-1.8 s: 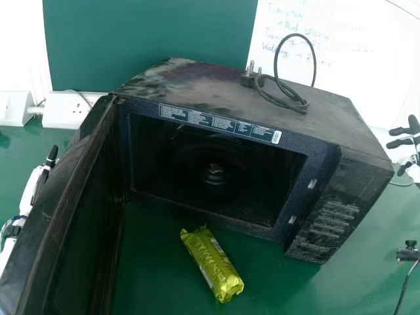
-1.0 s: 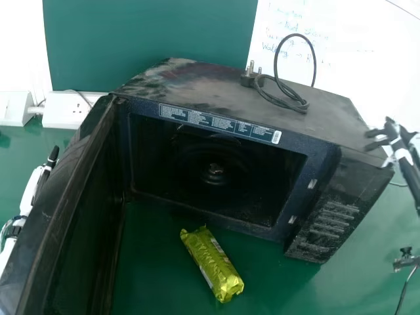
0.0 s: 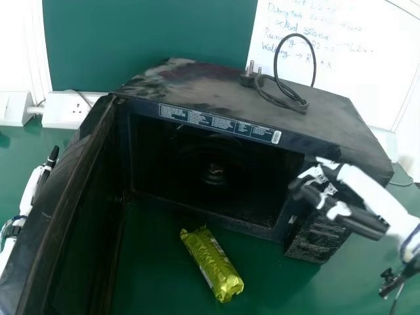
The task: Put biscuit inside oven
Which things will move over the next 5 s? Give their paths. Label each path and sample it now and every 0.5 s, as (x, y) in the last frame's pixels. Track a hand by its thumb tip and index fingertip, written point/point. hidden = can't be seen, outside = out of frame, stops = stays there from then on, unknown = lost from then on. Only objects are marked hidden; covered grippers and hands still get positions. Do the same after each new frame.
right robot hand: (297, 188)/(289, 186) (274, 211)/(276, 192) (251, 233)/(262, 197) (228, 255)/(248, 202) (217, 262)/(239, 223) (206, 270)/(231, 243) (202, 269)/(228, 251) (203, 268)/(230, 242) (204, 272)/(230, 243) (205, 278)/(228, 253) (201, 278)/(225, 253)

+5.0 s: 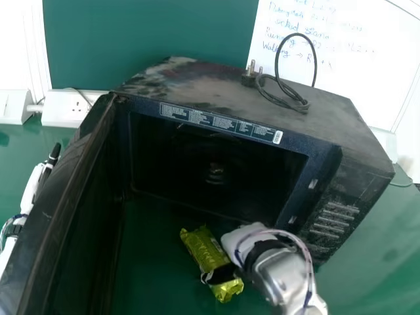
yellow-green biscuit packet: (212, 264) (212, 264) (211, 263) (212, 260) (214, 259) (217, 252) (225, 225) (220, 203) (210, 187) (199, 178) (196, 169)
right robot hand: (201, 278)/(225, 253) (197, 275)/(220, 250) (195, 274)/(217, 248) (198, 266)/(219, 246) (200, 260)/(221, 245) (201, 251)/(224, 235) (210, 223)/(233, 206) (207, 202)/(230, 184) (199, 186)/(221, 169) (189, 177)/(210, 161) (187, 169)/(206, 154)

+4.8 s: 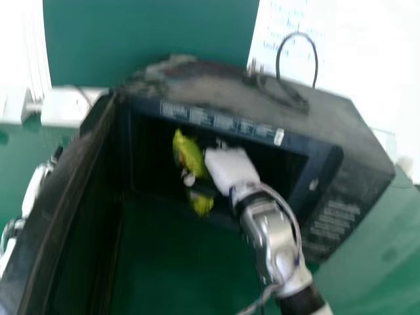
yellow-green biscuit packet: (193, 173) (201, 163) (205, 158) (195, 165) (194, 169) (194, 169) (194, 169) (194, 169) (194, 169) (194, 169) hidden
black microwave door: (73, 238) (73, 238) (73, 238) (73, 238) (73, 238) (73, 238) (73, 238) (73, 238) (94, 237) (161, 219) (215, 189)
left robot hand: (62, 182)/(62, 147) (62, 182)/(62, 146) (62, 181)/(62, 145) (62, 182)/(62, 146) (62, 182)/(62, 146) (62, 182)/(62, 147) (60, 182)/(60, 147) (61, 179)/(62, 147) (71, 170)/(78, 147) (93, 174)/(99, 149) (112, 190)/(112, 155)
right robot hand: (184, 173)/(203, 157) (191, 163)/(210, 149) (196, 156)/(215, 140) (193, 159)/(214, 138) (188, 177)/(217, 153) (197, 208)/(224, 170) (229, 214)/(254, 177) (279, 196)/(298, 170) (346, 160)/(357, 157) (399, 138)/(406, 155) (415, 138)/(419, 154)

